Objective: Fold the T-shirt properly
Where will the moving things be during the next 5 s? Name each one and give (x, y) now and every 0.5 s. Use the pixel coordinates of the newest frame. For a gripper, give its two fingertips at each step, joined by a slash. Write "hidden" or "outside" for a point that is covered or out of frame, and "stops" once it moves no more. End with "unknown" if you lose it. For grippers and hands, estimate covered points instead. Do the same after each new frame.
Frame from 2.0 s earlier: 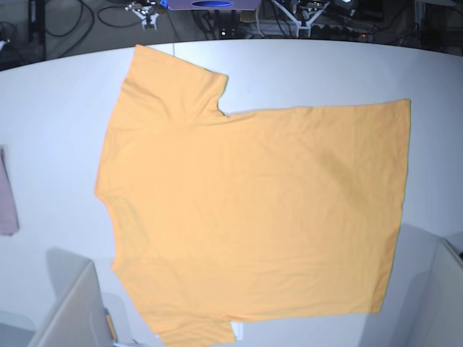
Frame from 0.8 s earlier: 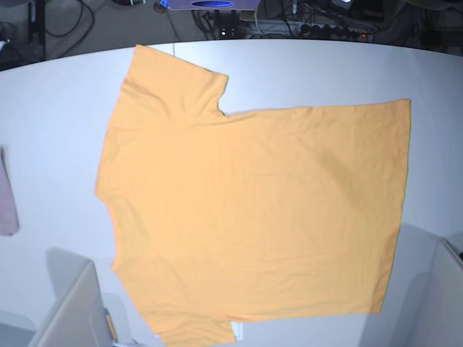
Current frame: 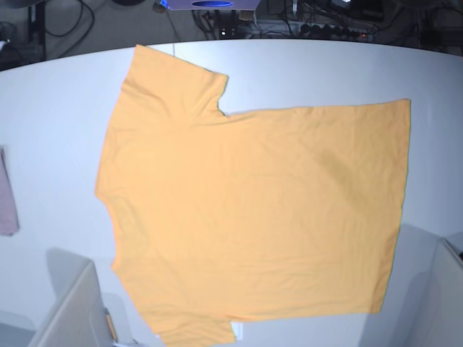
orange T-shirt: (245, 205) (245, 205) (245, 205) (245, 205) (245, 205) (245, 205) (245, 205) (245, 201) (248, 182) (250, 169) (254, 167)
robot's left gripper: outside (325, 3)/(325, 3) (355, 27)/(328, 25) (393, 46)/(360, 51) (418, 78)/(395, 95) (415, 92)/(399, 112) (400, 108)/(391, 120) (396, 108)/(395, 109) (406, 85)/(405, 85) (403, 60)/(402, 60) (415, 64)/(414, 64)
robot's right gripper: outside (112, 53)/(112, 53) (120, 96)/(109, 89) (140, 86)/(131, 79) (139, 85)/(138, 85) (139, 86)/(139, 86) (139, 88)/(139, 87) (139, 83)/(139, 82) (131, 61)/(131, 61) (139, 39)/(139, 39) (150, 49)/(149, 49)

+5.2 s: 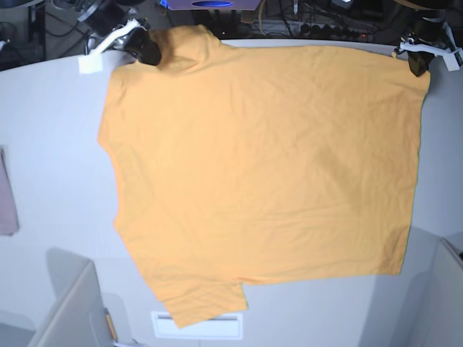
orange T-shirt: (255, 166) (257, 172) (257, 184) (259, 194) (260, 197) stops
robot's left gripper: (415, 72)/(414, 73) (418, 97)/(418, 97) (423, 113)/(422, 113) (426, 126)/(425, 126) (422, 131)/(422, 131) (422, 141)/(422, 142) (413, 156)/(412, 156) (413, 157)/(412, 157) (412, 154)/(411, 154) (415, 159)/(414, 159) (437, 168)/(423, 183)
robot's right gripper: (152, 67)/(152, 67) (140, 102)/(140, 102) (132, 124)/(132, 123) (133, 145)/(132, 145) (131, 170)/(131, 170) (148, 185)/(148, 185) (154, 193)/(154, 193) (159, 195)/(159, 195) (172, 198)/(172, 197) (169, 198)/(169, 197) (101, 210)/(94, 200)

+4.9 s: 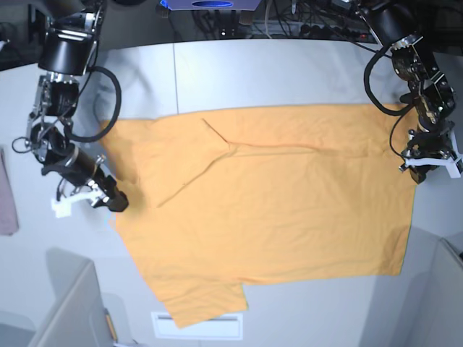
orange T-shirt: (261, 199) (261, 199) (261, 199) (261, 199) (261, 199) (261, 199) (262, 191) (264, 171) (262, 146) (255, 132) (252, 130)
robot's left gripper: (427, 168)/(415, 179) (446, 112)/(435, 130) (423, 91)/(413, 109) (419, 106)/(411, 125) (420, 111)/(410, 129) (418, 116)/(410, 130) (414, 116)/(414, 117) (421, 91)/(420, 92) (419, 60)/(419, 60) (416, 53)/(415, 54) (414, 50)/(413, 51)
robot's right gripper: (121, 213)/(114, 203) (85, 162)/(75, 147) (109, 124)/(102, 107) (112, 129)/(106, 112) (110, 140)/(105, 123) (109, 135)/(107, 127) (108, 125)/(108, 124) (108, 99)/(108, 98) (107, 73)/(107, 72) (92, 57)/(91, 56) (91, 58)/(90, 57)

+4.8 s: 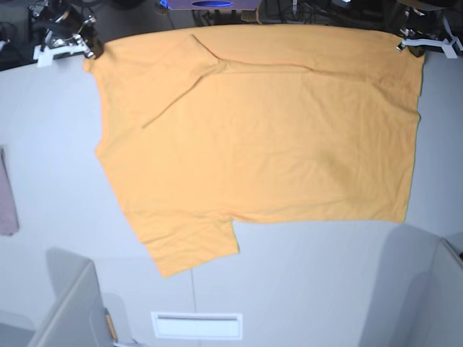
orange T-shirt: (252, 130) (252, 129) (253, 133) (253, 132) (253, 132) (253, 132) (253, 132) (253, 132) (253, 132) (253, 133) (255, 141)
robot's left gripper: (415, 52)/(415, 53) (412, 45)/(412, 45) (439, 34)/(424, 54) (437, 92)/(417, 112) (433, 126)/(424, 135) (438, 130)/(435, 133) (429, 195)/(403, 211) (418, 204)/(391, 216) (399, 211)/(393, 213) (394, 218)/(393, 218) (404, 241)/(403, 241)
robot's right gripper: (91, 58)/(91, 57) (92, 56)/(92, 55) (71, 78)/(64, 67) (82, 170)/(74, 160) (109, 227)/(93, 216) (150, 237)/(133, 229) (143, 229)/(142, 228) (141, 228)/(140, 228) (141, 228)/(140, 228) (140, 237)/(139, 237) (137, 254)/(137, 254)

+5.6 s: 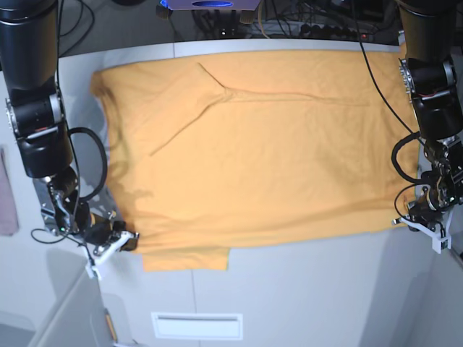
orange T-shirt: (258, 151) (257, 144) (257, 137) (257, 134) (258, 133) (259, 128) (255, 121) (253, 116) (251, 112) (251, 109) (253, 107)
robot's left gripper: (410, 226)/(409, 227) (417, 207)/(416, 207) (417, 196)/(416, 196) (416, 190)/(415, 190) (430, 188)/(429, 188) (423, 179)/(422, 180) (422, 174)/(421, 174) (421, 157)/(420, 157) (416, 137)/(415, 137) (413, 125)/(412, 125) (422, 115)/(421, 115)
robot's right gripper: (132, 250)/(132, 250) (132, 230)/(132, 230) (134, 220)/(133, 220) (136, 214)/(135, 214) (131, 213)/(130, 213) (121, 212)/(120, 212) (109, 187)/(109, 187) (104, 167)/(103, 167) (101, 154)/(100, 154) (105, 137)/(105, 137) (98, 127)/(98, 127)

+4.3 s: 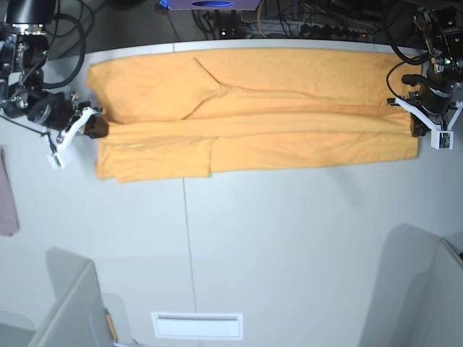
orange T-shirt: (250, 111) (253, 107) (253, 106) (253, 106) (253, 106) (253, 106) (252, 107) (252, 107) (258, 120) (265, 133) (269, 140)
robot's left gripper: (414, 132)/(413, 131) (426, 125)/(425, 125) (410, 114)/(409, 114) (409, 114)/(408, 113) (424, 117)/(397, 117) (413, 134)/(412, 134) (408, 133)/(407, 133) (403, 113)/(403, 113) (412, 144)/(412, 144) (447, 163)/(447, 163) (452, 141)/(426, 145)
robot's right gripper: (104, 139)/(103, 139) (95, 133)/(95, 133) (104, 120)/(104, 120) (104, 120)/(104, 120) (94, 128)/(84, 128) (108, 170)/(108, 170) (111, 168)/(111, 168) (135, 123)/(135, 123) (151, 144)/(150, 144) (158, 156)/(158, 156) (162, 119)/(162, 119)

